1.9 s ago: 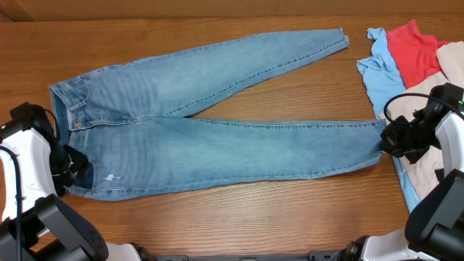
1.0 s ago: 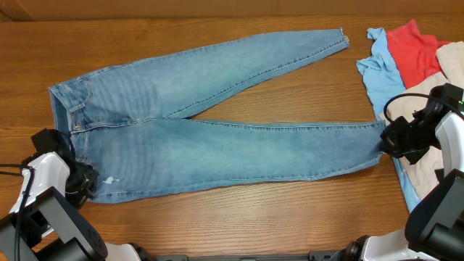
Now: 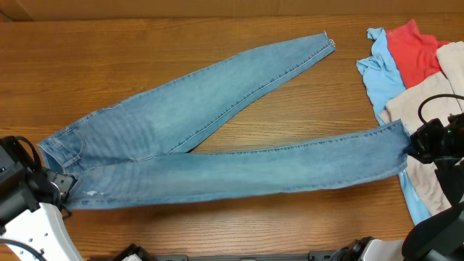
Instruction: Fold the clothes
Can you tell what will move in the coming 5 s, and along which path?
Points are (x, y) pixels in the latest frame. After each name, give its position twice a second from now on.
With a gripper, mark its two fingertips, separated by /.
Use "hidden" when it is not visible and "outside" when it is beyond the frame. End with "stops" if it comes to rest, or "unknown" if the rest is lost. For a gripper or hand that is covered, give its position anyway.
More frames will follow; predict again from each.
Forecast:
blue jeans: (210, 141) (198, 128) (196, 120) (194, 117) (190, 115) (185, 114) (179, 113) (179, 113) (179, 113) (180, 114) (183, 117)
robot's left gripper: (53, 201)/(53, 201) (45, 175)/(45, 175) (41, 155)/(41, 155) (49, 164)/(50, 164) (49, 158)/(49, 158) (46, 146)/(46, 146) (30, 141)/(34, 126) (85, 161)/(88, 156) (89, 166)/(94, 160) (94, 168)/(99, 162) (95, 161)/(96, 160)
robot's right gripper: (406, 149)/(406, 149) (388, 115)/(389, 115) (370, 80)/(371, 80) (365, 49)/(366, 49) (358, 38)/(359, 38) (351, 40)/(351, 41) (328, 31)/(354, 45) (332, 40)/(358, 51) (329, 43)/(357, 53) (314, 47)/(340, 50) (324, 65)/(325, 66)

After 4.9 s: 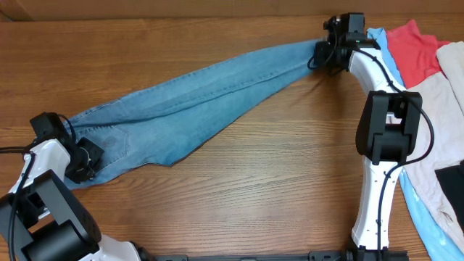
blue jeans: (181, 115) (193, 125) (190, 130) (190, 130) (191, 130) (191, 130) (199, 133) (202, 133) (203, 133) (205, 131) (208, 128)
robot's left gripper: (96, 166)/(98, 164) (84, 141)/(86, 139) (76, 132)/(79, 129) (96, 149)/(99, 145) (96, 149)/(100, 145) (96, 147)/(99, 144) (94, 147)/(97, 144) (93, 148)/(97, 144) (87, 138)/(88, 137) (83, 139)/(84, 139) (74, 132)/(75, 132)
robot's right gripper: (319, 58)/(319, 58) (347, 117)/(348, 117) (347, 128)/(356, 130) (370, 110)/(384, 116) (355, 125)/(366, 129) (360, 138)/(361, 138) (376, 129)/(376, 129) (379, 128)/(380, 128) (374, 117)/(374, 117) (380, 100)/(380, 100) (384, 97)/(384, 97)

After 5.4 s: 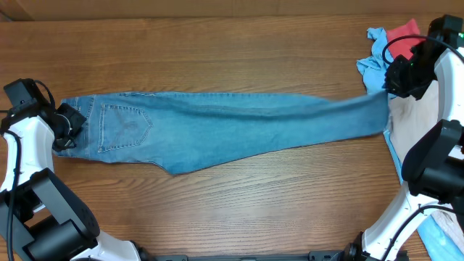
robot's left gripper: (77, 129)/(77, 128) (82, 133)/(83, 133) (90, 132)/(91, 130) (90, 133)/(92, 132) (92, 135)/(93, 134) stops
robot's right gripper: (383, 86)/(388, 90) (374, 99)/(388, 110) (327, 128)/(339, 132) (306, 110)/(320, 112) (315, 83)/(330, 86) (309, 100)/(324, 102) (294, 87)/(311, 87) (297, 95)/(315, 96) (307, 95)/(326, 96) (333, 89)/(356, 93) (343, 113)/(367, 120)

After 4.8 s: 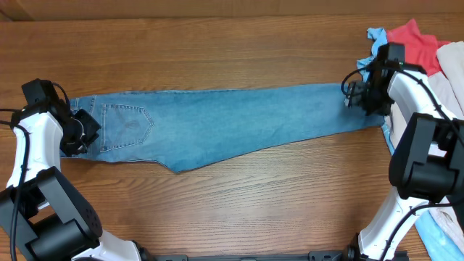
blue jeans: (214, 123) (214, 123) (203, 123) (194, 123) (194, 123) (195, 124) (216, 120) (214, 120) (200, 122) (194, 123) (194, 123)
robot's left gripper: (93, 140)/(96, 137) (98, 129)/(99, 127) (95, 132)/(95, 132) (81, 113)/(89, 106) (105, 112)/(114, 105) (114, 112)/(117, 110) (117, 118)/(117, 118) stops
robot's right gripper: (346, 103)/(370, 109) (355, 86)/(383, 94) (359, 84)/(389, 93) (351, 95)/(381, 105) (347, 115)/(373, 125) (352, 116)/(353, 117) (388, 103)/(389, 104) (312, 92)/(313, 92) (241, 118)/(242, 118) (225, 118)/(226, 117) (215, 117)/(227, 113)

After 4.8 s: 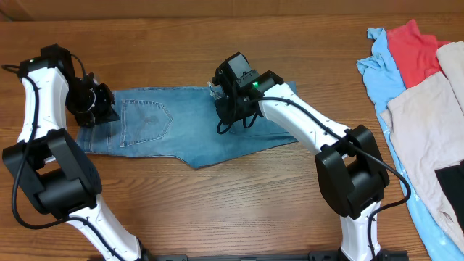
blue jeans: (194, 123) (194, 123) (194, 123) (194, 123) (194, 123) (194, 123) (194, 123) (194, 123) (194, 123) (194, 123) (184, 122)
robot's left gripper: (119, 117)/(119, 117) (119, 118)/(119, 117) (119, 118)/(120, 117) (119, 118)/(120, 117) (119, 119)/(120, 118) (119, 119)/(120, 118) (117, 121)/(122, 117) (98, 125)/(111, 118) (72, 135)/(92, 122) (88, 132)/(102, 122) (97, 124)/(98, 123)
robot's right gripper: (222, 115)/(225, 114) (239, 107)/(254, 104) (249, 115)/(263, 114) (236, 104)/(252, 101) (216, 104)/(236, 100) (225, 108)/(233, 107) (209, 104)/(223, 100) (243, 87)/(274, 80) (264, 89)/(297, 83) (265, 92)/(298, 87) (269, 90)/(302, 86)

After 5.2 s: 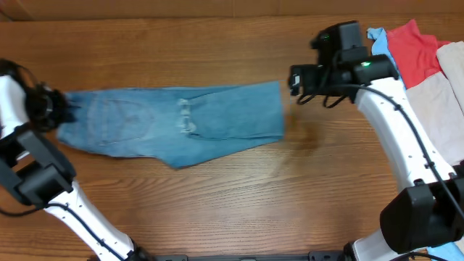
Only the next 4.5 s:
blue jeans: (175, 122) (115, 105) (170, 93) (192, 100) (192, 103) (181, 100) (179, 100) (175, 101) (168, 104) (165, 113)
robot's left gripper: (70, 119)/(70, 119) (21, 76)/(22, 76) (152, 36)/(152, 36) (191, 67)/(192, 67) (197, 83)/(216, 81) (152, 58)/(177, 51) (124, 84)/(151, 78) (121, 106)/(147, 98) (122, 113)/(149, 105) (124, 127)/(155, 117)
robot's right gripper: (293, 83)/(327, 83) (317, 83)/(351, 88) (314, 88)/(348, 93) (312, 90)/(346, 95) (312, 90)/(346, 95) (304, 92)/(337, 96) (241, 113)/(268, 106) (214, 119)/(238, 112) (213, 135)/(213, 135) (191, 175)/(202, 172)

